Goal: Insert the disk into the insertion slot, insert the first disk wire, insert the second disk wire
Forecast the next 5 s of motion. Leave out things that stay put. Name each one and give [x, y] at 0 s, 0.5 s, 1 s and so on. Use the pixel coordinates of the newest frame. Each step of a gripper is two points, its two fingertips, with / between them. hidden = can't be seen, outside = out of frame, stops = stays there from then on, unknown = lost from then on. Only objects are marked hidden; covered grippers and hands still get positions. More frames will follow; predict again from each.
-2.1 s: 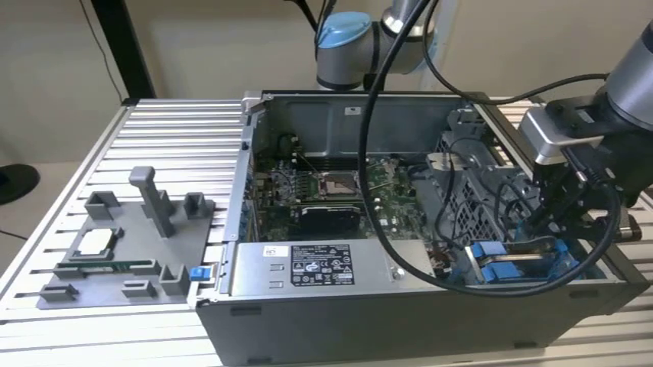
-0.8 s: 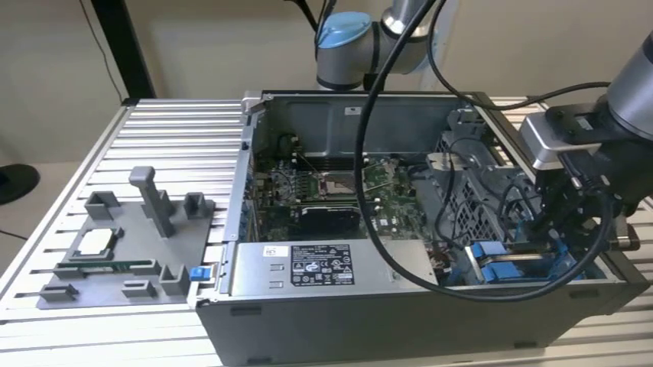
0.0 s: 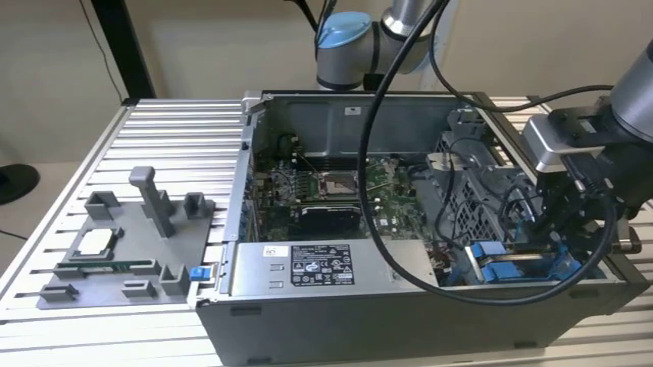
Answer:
gripper: [543, 236]/[543, 236] [541, 237]/[541, 237] [541, 237]/[541, 237] [543, 237]/[543, 237] [543, 238]/[543, 238] [542, 238]/[542, 238] [541, 239]/[541, 239] [538, 242]/[538, 242] [531, 221]/[552, 262] [531, 200]/[567, 267] [540, 187]/[578, 254]

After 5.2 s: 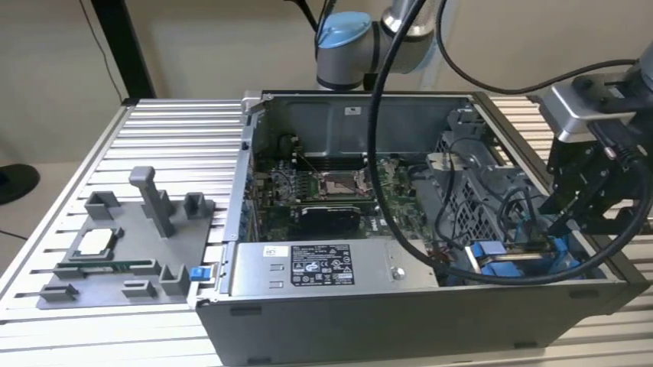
gripper: [542, 184]/[582, 251] [546, 183]/[586, 251] [561, 182]/[603, 250] [564, 183]/[608, 250] [560, 185]/[608, 252] [557, 187]/[609, 253] [558, 188]/[612, 253] [557, 187]/[612, 252] [556, 186]/[609, 251] [555, 185]/[608, 250] [573, 219]/[573, 219]

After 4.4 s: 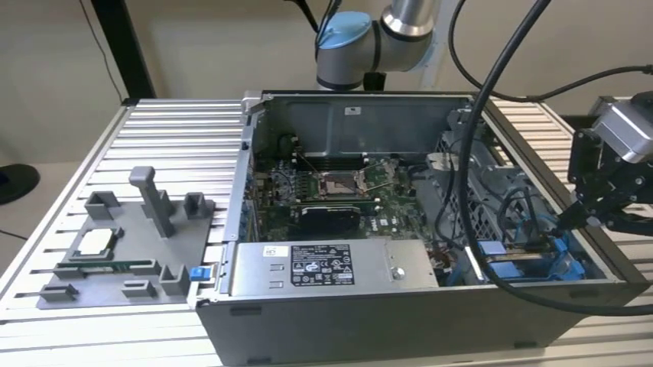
gripper: [555, 185]/[608, 250] [572, 220]/[572, 220] [576, 212]/[576, 212] [575, 210]/[575, 210] [557, 173]/[611, 240] [561, 177]/[615, 244] [562, 184]/[615, 251] [559, 188]/[611, 255] [573, 226]/[573, 226] [571, 224]/[571, 224] [571, 215]/[571, 215]

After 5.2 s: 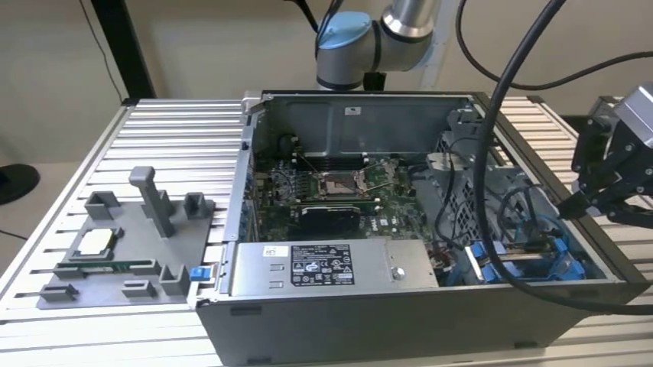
black disk power cable: [519, 201] [518, 199] [516, 197] [513, 195] [511, 196] [509, 197] [507, 199] [506, 202] [505, 205] stops
gripper: [569, 212]/[569, 212] [565, 207]/[565, 207] [561, 201]/[561, 201] [555, 198]/[555, 198] [547, 198]/[547, 198] [546, 200]/[546, 200] [540, 206]/[540, 206] [536, 212]/[536, 212] [534, 218]/[534, 218] [534, 225]/[534, 225] [534, 229]/[534, 229]

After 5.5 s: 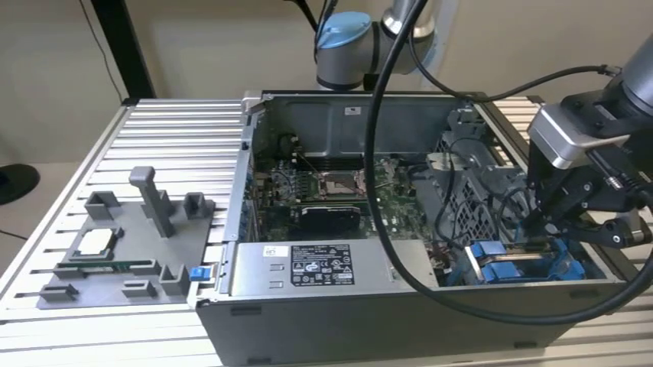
gripper: [534, 229]/[534, 229] [532, 232]/[532, 232] [531, 234]/[531, 234] [530, 236]/[530, 236] stops

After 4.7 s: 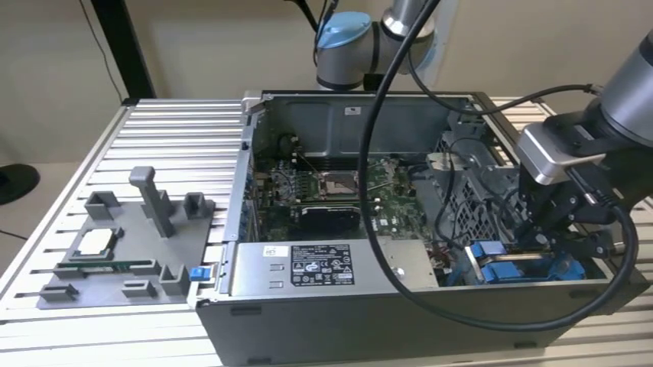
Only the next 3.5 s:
gripper: [526, 240]/[526, 240] [526, 237]/[526, 237] [526, 238]/[526, 238] [527, 238]/[527, 238] [526, 239]/[526, 239] [523, 242]/[523, 242] [522, 242]/[522, 242] [516, 194]/[561, 261]

